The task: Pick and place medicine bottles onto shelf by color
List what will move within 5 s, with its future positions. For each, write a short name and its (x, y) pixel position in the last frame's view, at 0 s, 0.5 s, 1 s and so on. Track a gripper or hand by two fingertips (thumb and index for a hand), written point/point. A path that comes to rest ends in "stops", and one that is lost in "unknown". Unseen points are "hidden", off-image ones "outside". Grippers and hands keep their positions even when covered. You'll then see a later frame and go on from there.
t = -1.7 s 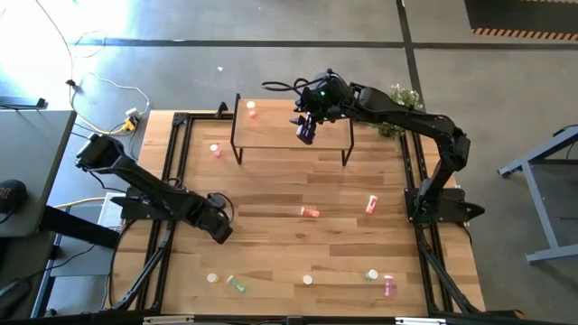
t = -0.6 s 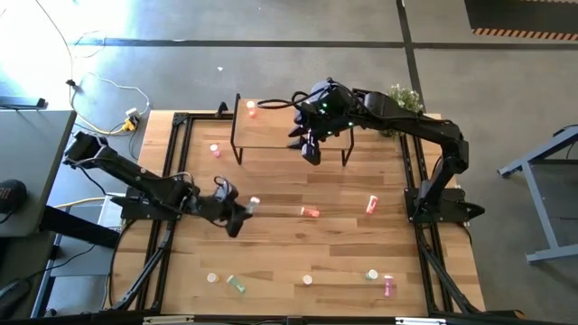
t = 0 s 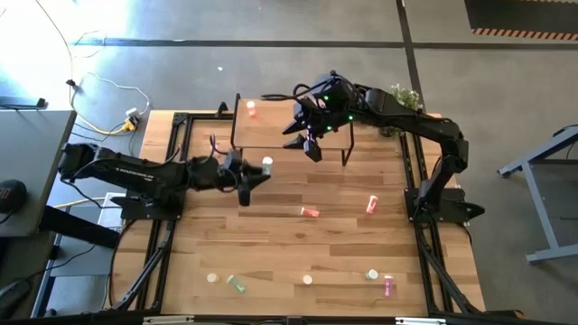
teal medicine bottle with white cap: (266, 166) (264, 147) (263, 139) (263, 139) (264, 140) (269, 133) (288, 101) (293, 91) (284, 106) (291, 108) (301, 111)
robot's left gripper: (270, 170)/(271, 175) (268, 146)/(270, 151) (267, 143)/(269, 148) (267, 143)/(269, 148) (267, 143)/(269, 148) (266, 140)/(270, 150) (262, 134)/(269, 144) (254, 121)/(262, 130) (249, 113)/(257, 123) stops
robot's right gripper: (283, 147)/(283, 135) (269, 140)/(269, 128) (261, 141)/(262, 130) (261, 141)/(262, 134) (262, 141)/(262, 135) (265, 136)/(266, 130) (286, 97)/(287, 91) (291, 93)/(293, 89) (280, 105)/(282, 101) (291, 103)/(292, 98) (302, 119)/(303, 114)

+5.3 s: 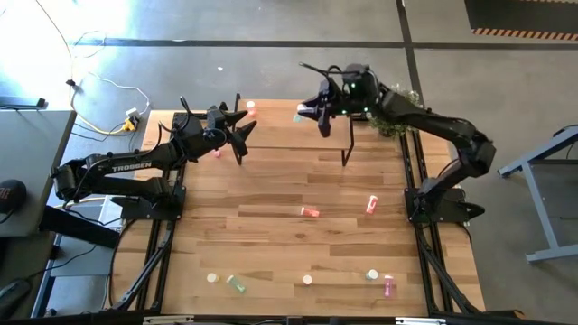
teal medicine bottle with white cap: (300, 113) (287, 110) (282, 109) (282, 109) (281, 106) (281, 109) stops
robot's right gripper: (298, 112)/(299, 107) (284, 112)/(286, 106) (279, 110)/(281, 104) (281, 112)/(283, 106) (278, 103)/(280, 97) (279, 111)/(281, 105) (279, 115)/(281, 110) (280, 114)/(282, 108) (279, 114)/(282, 107) (279, 111)/(283, 103) (282, 105)/(286, 97)

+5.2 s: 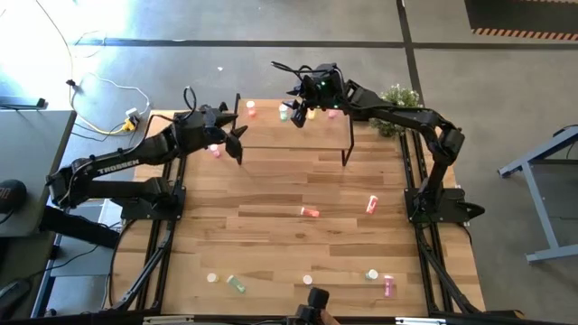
human hand: (318, 321)/(322, 311) (325, 322)/(330, 312) (331, 322)/(336, 312) outside outside outside outside outside outside outside outside
robot's left gripper: (237, 117)/(247, 127) (216, 132)/(225, 142) (221, 170)/(226, 180) (216, 210)/(213, 223) (209, 237)/(200, 251) (206, 260)/(198, 275) (207, 269)/(201, 285) (211, 270)/(206, 286) (215, 272)/(212, 287) (218, 271)/(217, 286) (218, 275)/(217, 283)
robot's right gripper: (283, 102)/(287, 94) (286, 103)/(290, 95) (293, 93)/(297, 84) (296, 88)/(302, 80) (294, 96)/(299, 88) (287, 113)/(291, 105) (283, 120)/(287, 111) stops

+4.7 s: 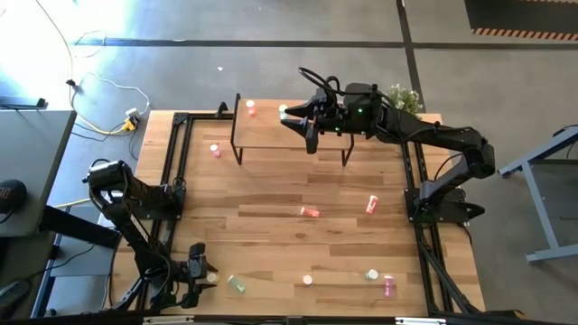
yellow medicine bottle with white cap: (213, 278) (217, 274) (221, 269) (232, 238) (245, 204) (250, 177) (252, 167) (252, 172) (251, 181) stops
robot's left gripper: (218, 273)/(217, 285) (218, 277)/(217, 283) (227, 267)/(227, 273) (239, 237)/(239, 243) (253, 202)/(253, 208) (258, 172)/(259, 178) (256, 165)/(258, 170) (257, 175)/(258, 180) (257, 184)/(257, 190) (260, 185)/(260, 191) (262, 182)/(262, 188)
robot's right gripper: (282, 121)/(285, 112) (282, 121)/(285, 112) (283, 134)/(286, 125) (284, 149)/(287, 139) (283, 140)/(286, 127) (284, 108)/(286, 94) (269, 141)/(269, 129) (261, 173)/(259, 161) (254, 183)/(252, 172) stops

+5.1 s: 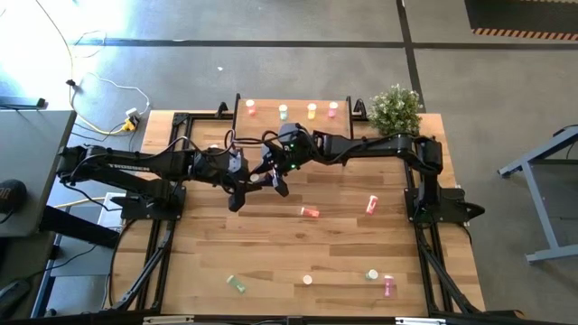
yellow medicine bottle with white cap: (255, 180) (255, 180) (255, 180) (263, 160) (273, 135) (294, 122) (321, 116) (322, 124) (312, 128) stops
robot's left gripper: (262, 182)/(262, 187) (262, 181)/(263, 187) (262, 181)/(263, 187) (262, 177)/(263, 189) (256, 167)/(258, 180) (254, 159)/(257, 172) (253, 155)/(256, 167) (251, 154)/(255, 166) (252, 148)/(257, 160) stops
robot's right gripper: (253, 186)/(251, 177) (253, 185)/(252, 179) (253, 184)/(252, 179) (254, 181)/(253, 176) (262, 148)/(263, 143) (308, 95)/(310, 88) (333, 107)/(335, 102) (319, 122)/(321, 117) (308, 127)/(311, 122) stops

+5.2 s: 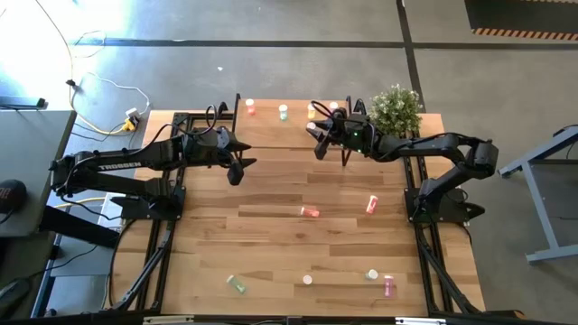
robot's left gripper: (252, 148)/(257, 159) (252, 148)/(257, 159) (251, 148)/(257, 159) (251, 148)/(257, 159) (251, 147)/(257, 159) (251, 146)/(256, 158) (251, 146)/(256, 158) (250, 145)/(256, 157) (248, 148)/(253, 160) (230, 152)/(236, 164) (231, 168)/(234, 179)
robot's right gripper: (307, 128)/(310, 123) (308, 126)/(312, 120) (307, 125)/(311, 119) (308, 119)/(312, 113) (324, 124)/(329, 118) (320, 132)/(325, 126) (316, 130)/(322, 125) (316, 128)/(322, 122) (319, 127)/(324, 121) (321, 135)/(326, 129) (319, 172)/(322, 164)

